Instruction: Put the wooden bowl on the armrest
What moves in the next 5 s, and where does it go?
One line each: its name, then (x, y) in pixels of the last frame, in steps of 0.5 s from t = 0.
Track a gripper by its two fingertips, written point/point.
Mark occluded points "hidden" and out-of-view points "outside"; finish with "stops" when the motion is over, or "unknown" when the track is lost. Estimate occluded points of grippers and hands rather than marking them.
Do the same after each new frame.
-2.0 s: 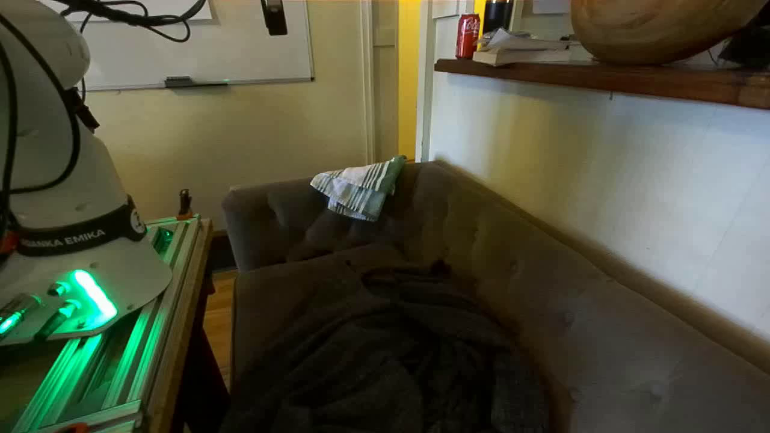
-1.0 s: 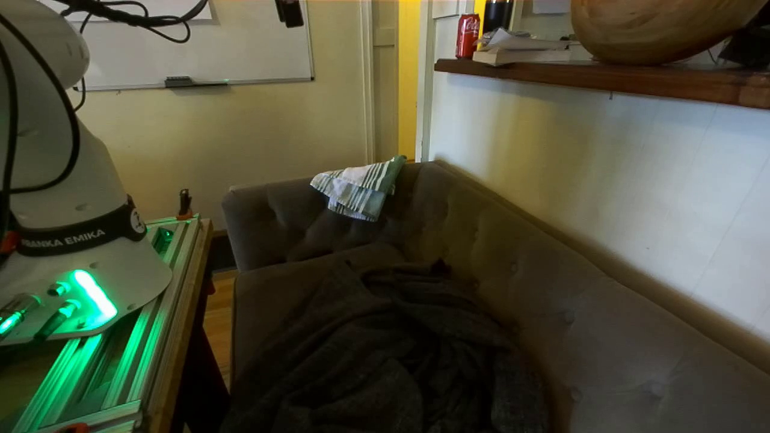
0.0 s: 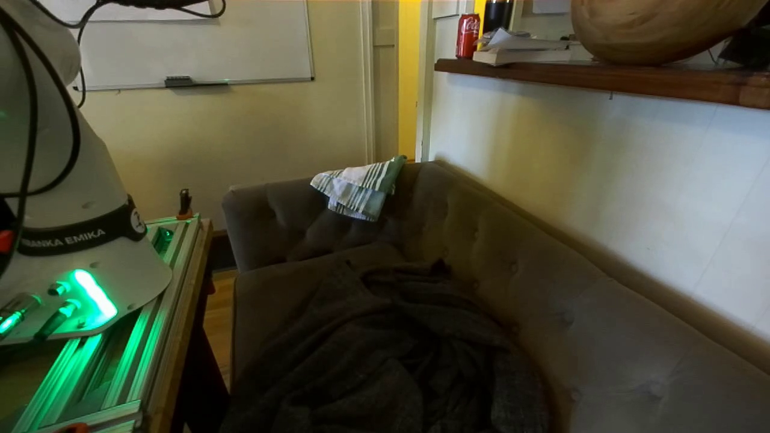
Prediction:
gripper: outside outside outside outside outside outside outside outside outside outside outside/(557, 5)

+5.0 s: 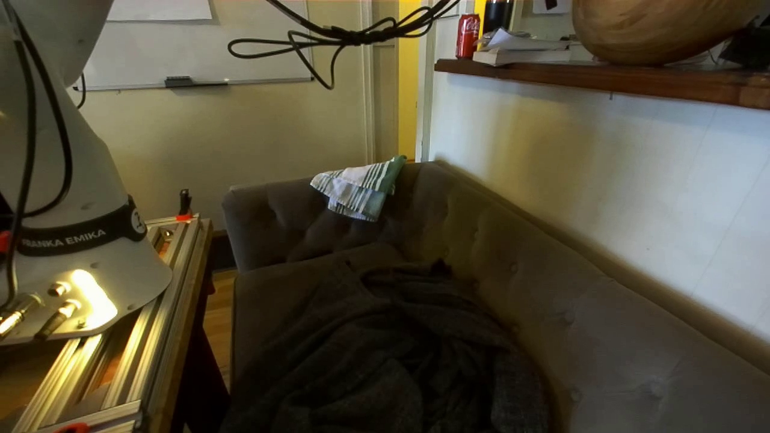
wooden bowl: (668, 17) (669, 17) (670, 17) (666, 13) (659, 5) (650, 0) hidden hidden hidden (654, 0) (634, 2)
gripper: outside/(557, 5) outside/(563, 11) (593, 3)/(578, 11) (590, 8)/(582, 12) outside outside outside outside outside outside outside

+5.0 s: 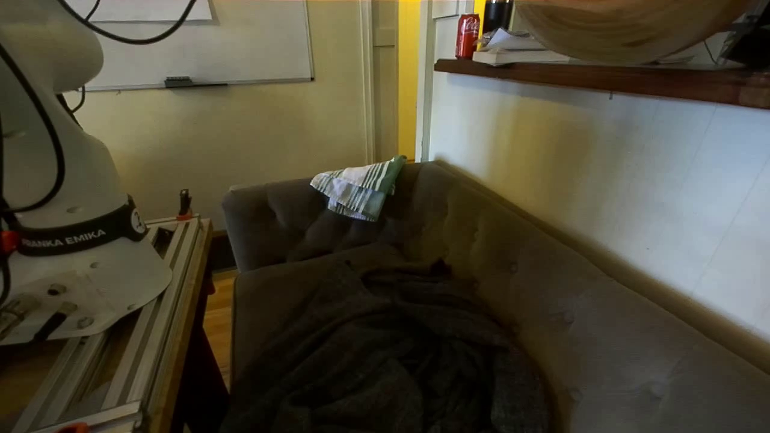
wooden bowl: (634, 2) (567, 35) (503, 87) (440, 137) (395, 157) (374, 148) (359, 134) (342, 130) stops
gripper: outside outside (370, 73)/(359, 74) (362, 95)/(351, 95) (332, 129)/(322, 129) (315, 126)/(306, 127) (324, 112)/(318, 113) (307, 116)/(302, 117) (305, 124)/(300, 125) (296, 129)/(293, 131) (319, 116)/(316, 118)

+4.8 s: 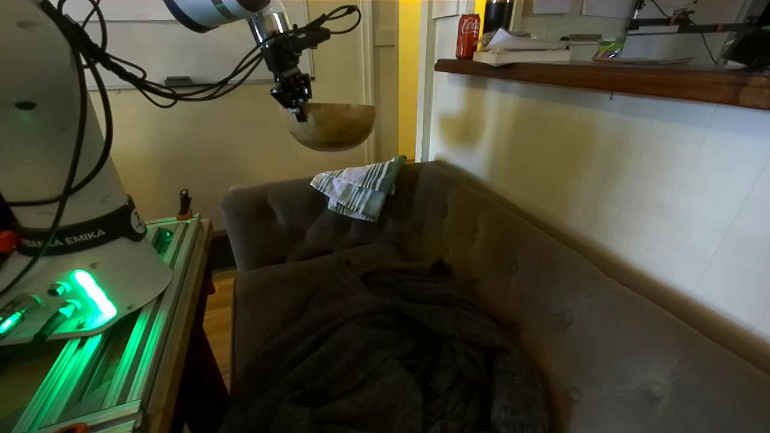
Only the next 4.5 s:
wooden bowl: (331, 126) (349, 129) (354, 140) (353, 146) (353, 148) (359, 147) (370, 145) stops
gripper: (307, 118)/(304, 120) (331, 122)/(329, 124) (339, 133)/(336, 136) (337, 141)/(335, 143) (337, 142)/(334, 144) (341, 144)/(339, 146) (353, 146)/(351, 148) (346, 151)/(343, 154) stops

